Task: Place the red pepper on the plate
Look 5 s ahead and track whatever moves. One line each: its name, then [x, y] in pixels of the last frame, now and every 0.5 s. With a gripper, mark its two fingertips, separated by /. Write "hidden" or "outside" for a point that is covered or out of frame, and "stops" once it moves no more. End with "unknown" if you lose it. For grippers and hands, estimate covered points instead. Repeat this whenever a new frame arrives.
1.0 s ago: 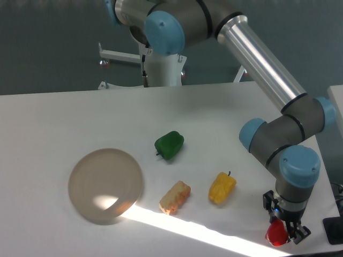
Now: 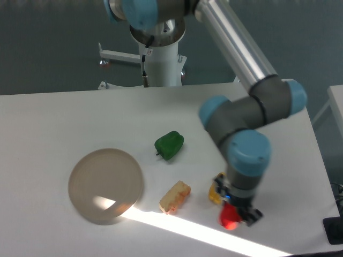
red pepper: [230, 216] [161, 191] [122, 173] [110, 173] [101, 173] stops
gripper: [246, 221]/[232, 208] [166, 190]/[153, 178] [130, 173]/[116, 163] [116, 175]/[103, 165] [108, 175]/[95, 165] [108, 175]/[96, 166] [109, 175]/[97, 166] [110, 175]/[97, 165] [113, 176]/[95, 162] [115, 173]/[93, 157] [145, 166]/[123, 147]

